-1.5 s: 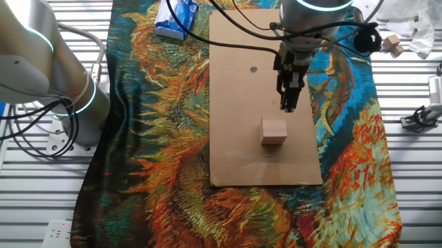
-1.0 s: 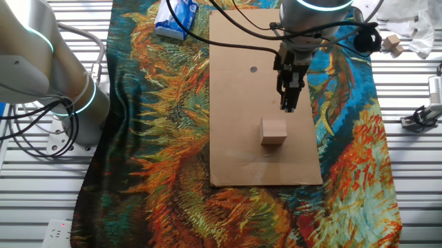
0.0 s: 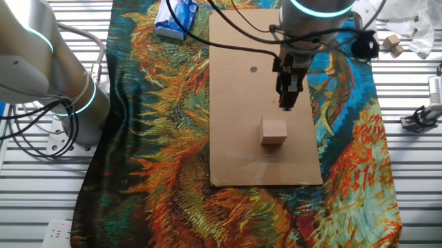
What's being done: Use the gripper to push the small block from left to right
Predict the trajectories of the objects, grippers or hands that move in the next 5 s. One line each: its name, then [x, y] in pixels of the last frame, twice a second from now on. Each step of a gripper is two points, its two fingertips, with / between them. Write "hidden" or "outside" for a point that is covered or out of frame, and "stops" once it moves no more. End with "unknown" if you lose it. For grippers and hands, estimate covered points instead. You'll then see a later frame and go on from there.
gripper: [281, 69]/[284, 106] [281, 80]/[282, 99] [281, 87]/[281, 93] [277, 101]/[277, 101] [272, 121]/[272, 121] [272, 134]/[272, 134] [277, 137]/[277, 137] stops

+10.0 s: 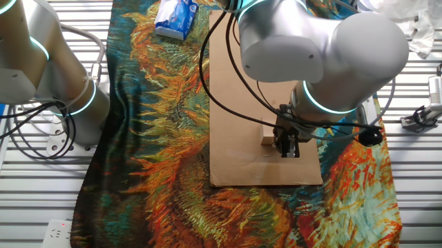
small wooden block: [274, 131] [274, 131] [274, 131] [274, 131] [274, 131] [274, 131] [273, 127] [272, 120] [272, 114] stops
gripper: [276, 143]/[276, 143] [276, 143]/[276, 143] [276, 144]/[276, 144] [276, 145]/[276, 145] [275, 145]/[275, 145] [272, 145]/[272, 145] [272, 144]/[272, 144] [275, 138]/[275, 138] [280, 127]/[280, 127] [279, 122]/[279, 122] [272, 124]/[272, 124]

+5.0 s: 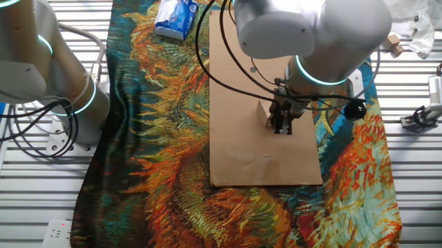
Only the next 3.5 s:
small wooden block: [271, 112] [272, 107] [273, 101] [272, 96] [269, 91] stops
gripper: [272, 124]/[272, 124] [270, 122]/[270, 122] [272, 114]/[272, 114] [274, 107]/[274, 107] [277, 99]/[277, 99] stops

